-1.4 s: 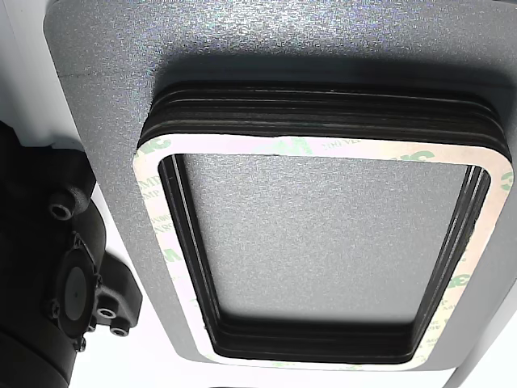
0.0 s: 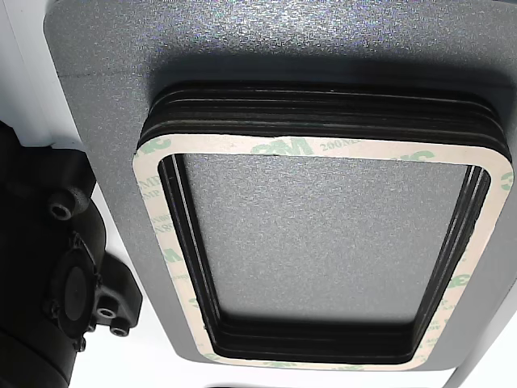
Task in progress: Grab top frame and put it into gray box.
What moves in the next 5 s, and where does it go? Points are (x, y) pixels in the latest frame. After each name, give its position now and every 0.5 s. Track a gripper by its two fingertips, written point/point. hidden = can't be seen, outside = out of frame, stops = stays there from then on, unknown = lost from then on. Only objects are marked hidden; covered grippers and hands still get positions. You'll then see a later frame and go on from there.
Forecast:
black robot gripper: outside outside outside outside outside (437, 304)/(515, 312) (435, 274)/(515, 286) (432, 244)/(515, 261) (438, 231)/(515, 248) (450, 229)/(515, 243) (461, 227)/(515, 238)

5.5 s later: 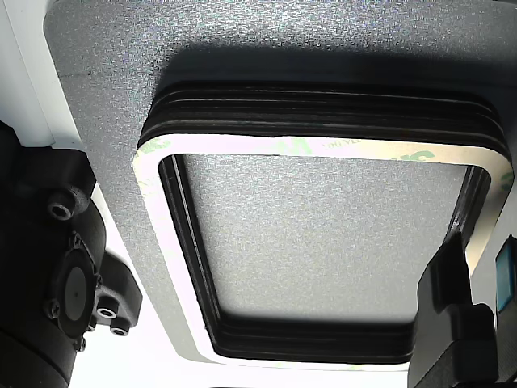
black frame with adhesive backing: (320, 251) (320, 251) (329, 258) (338, 265) (343, 270) hidden hidden hidden hidden hidden hidden
black robot gripper: (458, 221)/(511, 235) (453, 215)/(502, 226) (469, 228)/(508, 223) (485, 241)/(514, 220) (495, 249)/(515, 218) outside outside outside outside outside outside

